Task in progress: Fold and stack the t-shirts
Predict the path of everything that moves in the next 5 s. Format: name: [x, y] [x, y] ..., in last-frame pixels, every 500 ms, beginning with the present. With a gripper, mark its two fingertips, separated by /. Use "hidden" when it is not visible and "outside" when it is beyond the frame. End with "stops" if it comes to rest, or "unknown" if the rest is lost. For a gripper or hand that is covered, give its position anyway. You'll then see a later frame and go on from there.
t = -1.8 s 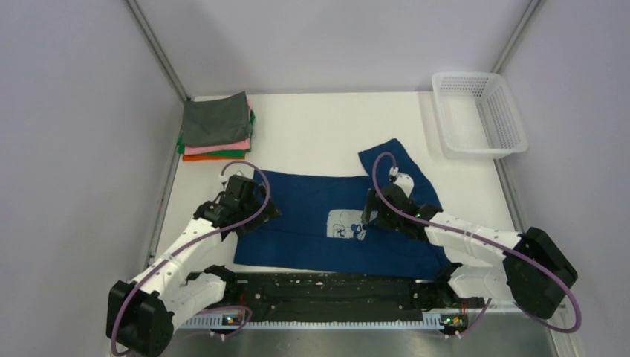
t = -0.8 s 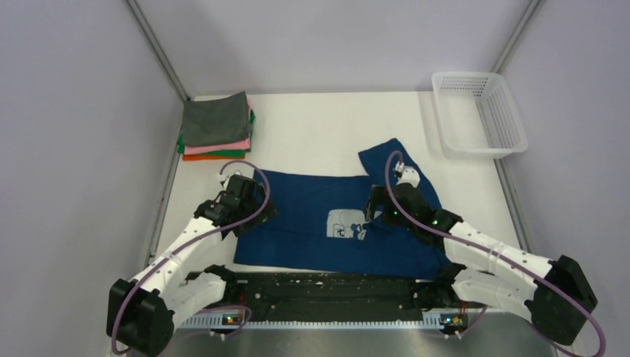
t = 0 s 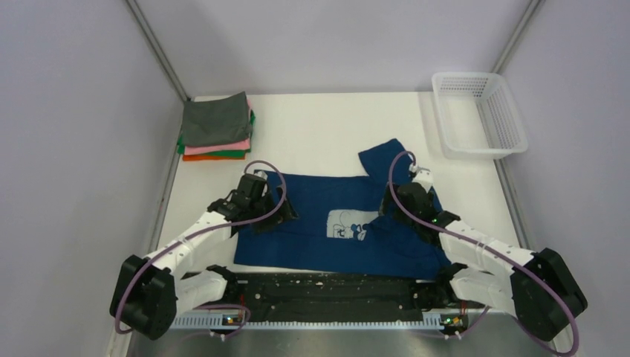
robot's right gripper: [383, 202]/[409, 208] [390, 185]/[416, 191] [400, 219]/[415, 223] [409, 217]/[409, 217] [410, 203]/[410, 203] [407, 196]/[420, 196] [390, 198]/[415, 204] [372, 210]/[393, 216] [374, 209]/[396, 215] [384, 220]/[394, 223] [388, 221]/[391, 222]

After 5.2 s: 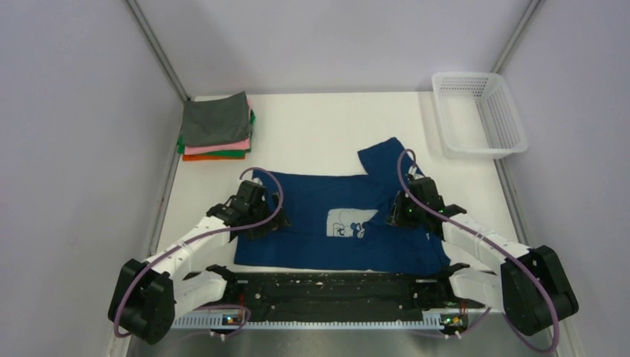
robot's left gripper: [265, 233]/[290, 223] [265, 233]/[290, 224] [265, 234]/[290, 225] [263, 226]/[288, 216] [240, 177]/[263, 165] [243, 172]/[259, 164] [257, 171]/[257, 171] stops
robot's right gripper: [387, 220]/[390, 221] [382, 220]/[386, 221] [373, 207]/[376, 208] [366, 179]/[371, 181] [373, 136]/[397, 141] [384, 142]/[409, 146] [387, 144]/[412, 148] [379, 135]/[400, 136] [377, 144]/[389, 145] [386, 144]/[386, 144] [388, 150]/[388, 150]

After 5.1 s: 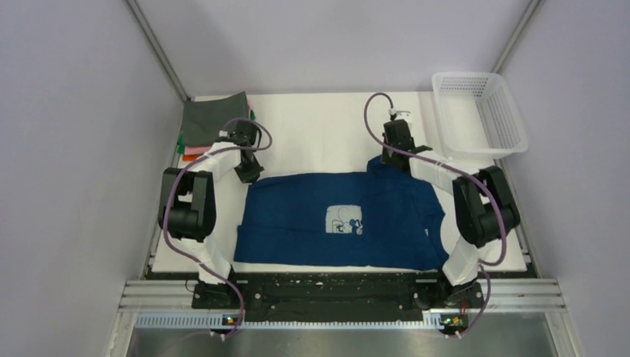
navy blue t-shirt: [345, 217] [344, 225] [342, 231] [342, 230] [342, 230] [342, 232] [342, 232] [342, 232] [341, 232] [341, 232] [340, 225]
robot's left gripper: [253, 180]/[253, 180] [251, 194]/[251, 194] [247, 201]/[247, 201] [245, 187]/[245, 187] [245, 185]/[245, 185] [242, 210]/[245, 208] [230, 203]/[254, 187] [256, 216]/[278, 202] [253, 217]/[275, 203] [254, 214]/[276, 200] [264, 217]/[286, 205]
robot's right gripper: [388, 155]/[388, 155] [390, 182]/[390, 182] [407, 201]/[407, 201] [412, 190]/[412, 190] [408, 187]/[408, 187] [396, 239]/[402, 240] [378, 235]/[401, 237] [362, 230]/[385, 228] [362, 262]/[379, 258] [363, 234]/[387, 232] [363, 216]/[388, 219]

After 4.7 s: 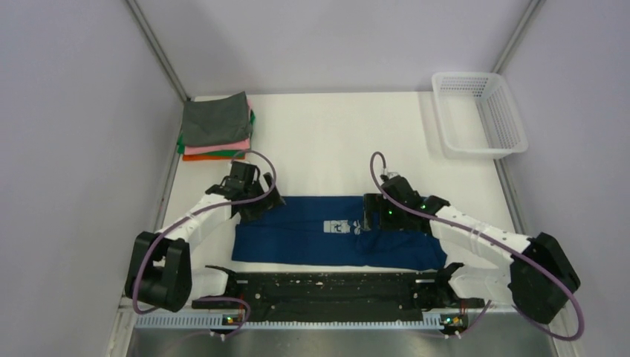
navy blue t-shirt: [341, 232] [340, 221] [341, 193] [356, 181] [358, 179] [358, 179] [358, 179] [358, 184] [354, 190] [354, 173] [355, 164]
robot's left gripper: [261, 215]/[284, 203] [265, 220]/[288, 208] [305, 240]/[328, 231] [352, 245]/[377, 243] [329, 238]/[355, 237] [314, 248]/[330, 246] [324, 251]/[329, 251] [325, 253]/[325, 253] [321, 263]/[321, 263] [327, 208]/[327, 208] [326, 177]/[326, 177]
robot's right gripper: [362, 225]/[388, 225] [364, 192]/[387, 200] [343, 136]/[363, 141] [329, 127]/[350, 125] [355, 110]/[380, 105] [377, 207]/[402, 210] [384, 251]/[399, 256] [388, 259]/[388, 259] [384, 263]/[384, 263] [375, 219]/[375, 219] [383, 181]/[383, 181]

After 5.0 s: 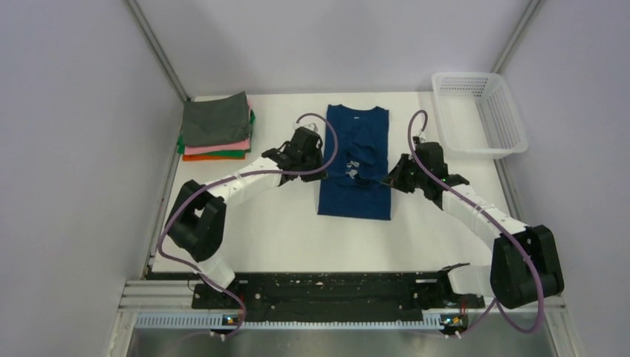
navy blue t-shirt: [355, 164] [356, 161] [356, 159] [356, 159] [356, 159] [356, 164] [352, 182] [351, 191] [350, 188] [351, 182] [349, 178]
robot's left gripper: [326, 175]/[326, 175] [327, 161]/[327, 161] [315, 161]/[338, 158] [308, 195]/[331, 190] [323, 204]/[325, 203] [324, 204]/[324, 204] [319, 221]/[319, 221] [319, 202]/[319, 202] [314, 167]/[314, 167] [317, 152]/[317, 152] [314, 153]/[322, 150]
robot's right gripper: [383, 180]/[383, 180] [385, 170]/[385, 170] [373, 160]/[393, 170] [376, 193]/[397, 201] [382, 201]/[395, 208] [385, 209]/[386, 210] [387, 222]/[387, 222] [387, 205]/[387, 205] [389, 172]/[389, 172] [390, 155]/[390, 155] [384, 152]/[388, 154]

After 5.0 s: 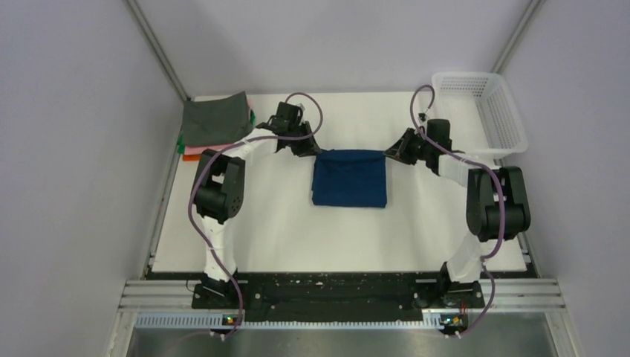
navy blue t-shirt: [349, 178] [349, 178] [348, 178] [348, 178] [354, 178] [315, 161] [274, 132] [261, 113] [246, 102] [228, 107] [219, 109]
robot's left gripper: [316, 153]/[320, 151] [305, 165]/[326, 157] [314, 177]/[332, 171] [317, 177]/[331, 173] [329, 173]/[330, 173] [290, 143]/[291, 143] [254, 116]/[255, 116] [247, 99]/[248, 99] [234, 84]/[234, 84] [203, 88]/[203, 88] [198, 87]/[198, 87]
robot's right gripper: [385, 152]/[387, 154] [382, 158]/[399, 168] [361, 184]/[373, 188] [359, 193]/[372, 201] [376, 184]/[395, 190] [407, 187]/[432, 197] stops

